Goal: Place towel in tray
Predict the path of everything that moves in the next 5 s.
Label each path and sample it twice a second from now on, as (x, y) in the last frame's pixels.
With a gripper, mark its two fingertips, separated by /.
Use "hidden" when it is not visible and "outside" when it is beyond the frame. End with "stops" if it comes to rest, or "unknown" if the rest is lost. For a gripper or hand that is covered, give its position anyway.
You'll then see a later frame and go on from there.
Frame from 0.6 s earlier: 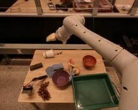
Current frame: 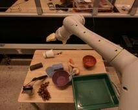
robot's right gripper: (63, 43)/(48, 41) (63, 43)/(48, 41) (63, 43)/(48, 41) (63, 43)/(48, 41) (72, 44)/(56, 44) (82, 55)/(66, 53) (83, 60)/(67, 58) (83, 61)/(67, 59) (85, 71)/(68, 69) (84, 75)/(69, 72) (80, 73)/(66, 71)

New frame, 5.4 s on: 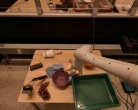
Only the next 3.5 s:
small blue-gray towel: (71, 76) (71, 76) (71, 76) (72, 74) (74, 71) (81, 77) (93, 92) (98, 100)
robot's right gripper: (80, 73)/(66, 71) (78, 73)/(67, 71) (73, 73)/(70, 73) (73, 69)/(72, 68) (75, 63)/(74, 62) (84, 69)/(83, 68) (96, 86)/(92, 85) (104, 93)/(92, 90)

